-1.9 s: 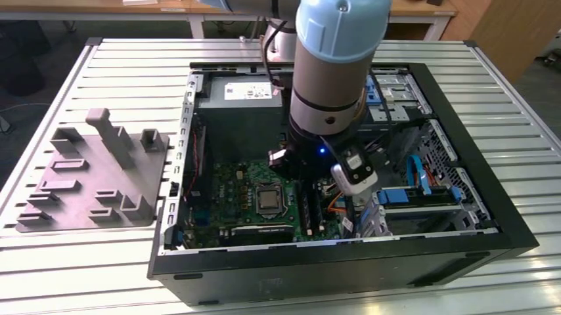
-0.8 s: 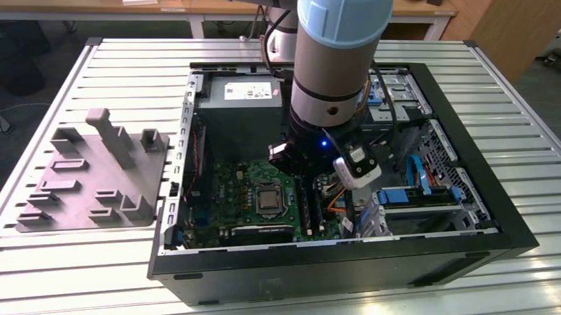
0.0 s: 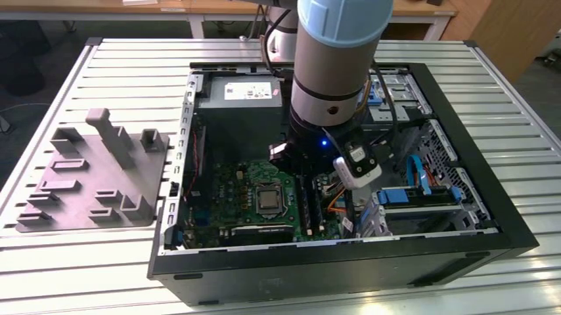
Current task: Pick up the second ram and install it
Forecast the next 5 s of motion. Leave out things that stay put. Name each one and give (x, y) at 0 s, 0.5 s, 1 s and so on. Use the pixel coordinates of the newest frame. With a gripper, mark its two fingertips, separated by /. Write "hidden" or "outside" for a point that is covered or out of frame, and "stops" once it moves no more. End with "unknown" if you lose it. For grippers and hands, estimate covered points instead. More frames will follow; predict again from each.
gripper: (311, 187)/(309, 187) (310, 187)/(310, 187) (311, 185)/(310, 185) (311, 185)/(310, 185) (311, 185)/(310, 185) (311, 185)/(310, 185) (310, 183)/(310, 183) (310, 180)/(310, 180) (310, 176)/(310, 176) (309, 173)/(309, 173) (309, 171)/(309, 171)

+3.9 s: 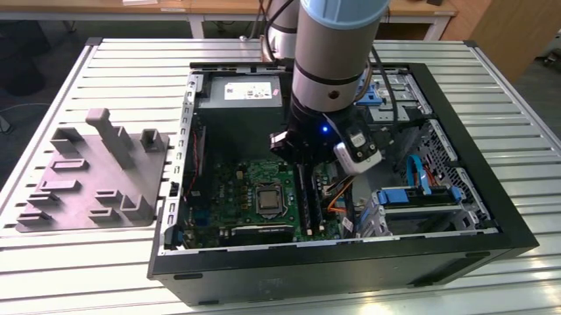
gripper: (310, 177)/(310, 177) (310, 173)/(310, 173) (309, 171)/(309, 171) (308, 170)/(308, 170) (308, 170)/(308, 170) stops

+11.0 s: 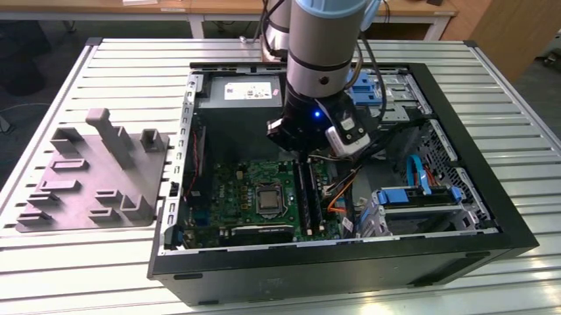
gripper: (305, 164)/(305, 164) (306, 170)/(306, 170) (306, 174)/(306, 174) (306, 178)/(306, 178) (307, 178)/(307, 178) (309, 178)/(308, 178) (310, 184)/(309, 184) (311, 193)/(311, 193) (312, 198)/(312, 198) stops

